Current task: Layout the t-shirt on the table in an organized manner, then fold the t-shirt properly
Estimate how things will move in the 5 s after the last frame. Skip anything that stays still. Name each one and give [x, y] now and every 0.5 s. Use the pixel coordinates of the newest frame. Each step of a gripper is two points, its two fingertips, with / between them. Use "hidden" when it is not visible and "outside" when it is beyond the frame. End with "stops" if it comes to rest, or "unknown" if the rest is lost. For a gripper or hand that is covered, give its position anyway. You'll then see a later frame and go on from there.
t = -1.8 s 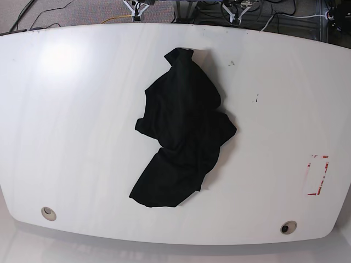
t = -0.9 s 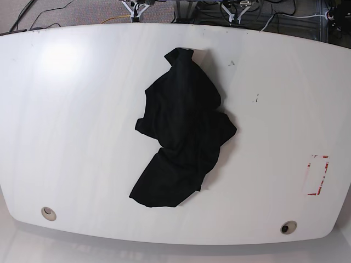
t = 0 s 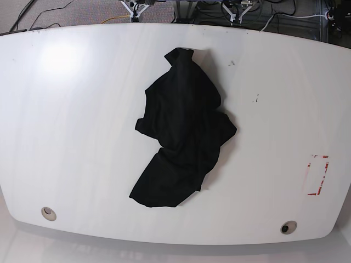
robot's left gripper: [231, 6]/[231, 6] [234, 7]/[234, 7] [236, 5]/[236, 5] [236, 5]/[236, 5] [242, 9]/[241, 8] [244, 4]/[244, 4] [248, 1]/[248, 1] outside outside outside outside
robot's right gripper: [147, 4]/[147, 4] [147, 1]/[146, 0] [147, 9]/[146, 9] [147, 11]/[146, 11] [145, 4]/[145, 4] outside outside outside outside outside outside

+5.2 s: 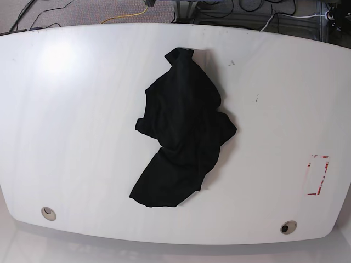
robot's left gripper: outside [274, 2]/[273, 2] [288, 11]/[288, 11] [295, 18]/[295, 18] [297, 41]/[296, 41] [298, 60]/[298, 60] [301, 78]/[301, 78] [311, 94]/[294, 94] [307, 112]/[289, 112] [302, 115]/[284, 115] [301, 114]/[283, 114]
robot's right gripper: outside outside [114, 5]/[113, 5] [112, 6]/[112, 6] [112, 10]/[111, 10] [111, 31]/[111, 31] [114, 54]/[114, 54] [134, 73]/[122, 72] [142, 101]/[130, 99] [141, 109]/[132, 105] [145, 101]/[137, 96]

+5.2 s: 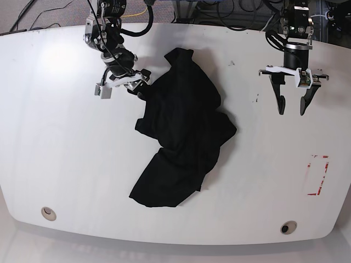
black t-shirt: [182, 133] [182, 133] [182, 133] [182, 133] [182, 133] [182, 133] [180, 131] [174, 129] [164, 131] [154, 134] [150, 135]
robot's left gripper: [301, 114]/[283, 114] [301, 114]/[283, 114] [302, 114]/[284, 114] [302, 114]/[284, 114] [302, 114]/[284, 114] [303, 115]/[285, 114] [303, 115]/[285, 114] [300, 115]/[282, 114] [274, 117]/[257, 114] [249, 117]/[231, 112] [219, 123]/[201, 117]
robot's right gripper: [148, 100]/[139, 95] [150, 100]/[142, 94] [151, 99]/[143, 94] [159, 100]/[151, 95] [161, 104]/[153, 98] [159, 101]/[158, 100] [148, 105]/[147, 105] [133, 112]/[132, 112] [115, 137]/[114, 137] [102, 148]/[101, 148] [100, 148]/[99, 148]

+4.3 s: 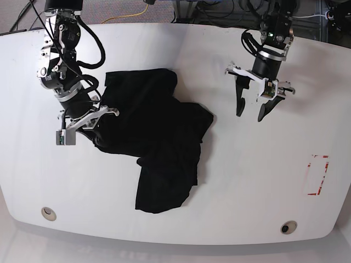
black t-shirt: [155, 134] [151, 134] [147, 135] [146, 135] [146, 135] [146, 135] [143, 135] stops
robot's left gripper: [259, 120]/[241, 116] [228, 119]/[210, 113] [219, 127]/[202, 122] [225, 130]/[210, 127] [213, 126]/[198, 122] [209, 127]/[194, 122] [201, 125]/[187, 119] [192, 120]/[179, 113] [185, 117]/[173, 111] [183, 117]/[170, 112] [176, 117]/[173, 115]
robot's right gripper: [107, 146]/[106, 146] [100, 149]/[99, 149] [100, 147]/[99, 147] [101, 147]/[100, 147] [101, 147]/[100, 147] [101, 147]/[100, 147] stops

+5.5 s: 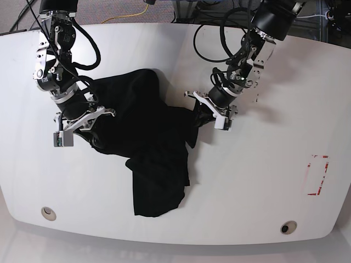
black t-shirt: [144, 135] [151, 142] [159, 165] [160, 196] [158, 226] [148, 238] [125, 233] [79, 201] [64, 197] [95, 198] [154, 203]
robot's left gripper: [195, 128]/[194, 128] [228, 152]/[227, 152] [262, 189]/[261, 188] [275, 225]/[274, 224] [298, 252]/[297, 252] outside outside outside outside [305, 261]/[304, 261] outside
robot's right gripper: [103, 147]/[102, 147] [78, 154]/[77, 154] [67, 175]/[66, 175] [53, 204]/[52, 203] [41, 230]/[40, 230] [43, 258]/[41, 258] outside [35, 252]/[34, 251] [44, 248]/[43, 247] outside outside

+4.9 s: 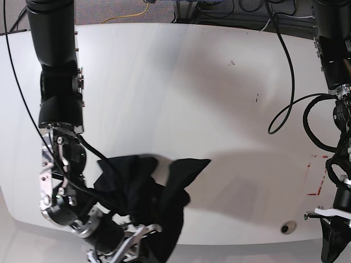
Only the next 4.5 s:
black t-shirt: [146, 201] [186, 212] [173, 178] [158, 172] [146, 167] [145, 163] [145, 163] [146, 163] stops
robot's left gripper: outside outside [317, 251]/[316, 251] [291, 216]/[290, 216] [251, 175]/[250, 175] [243, 159]/[227, 156] [230, 140]/[211, 136] [225, 150]/[207, 146] [223, 185]/[204, 182] [218, 187]/[199, 184]
robot's right gripper: outside outside [119, 198]/[118, 198] [92, 194]/[91, 194] [78, 184]/[77, 184] [85, 179]/[83, 179] [84, 179]/[83, 179] [85, 176]/[84, 176] [91, 175]/[90, 175] [94, 174]/[93, 174]

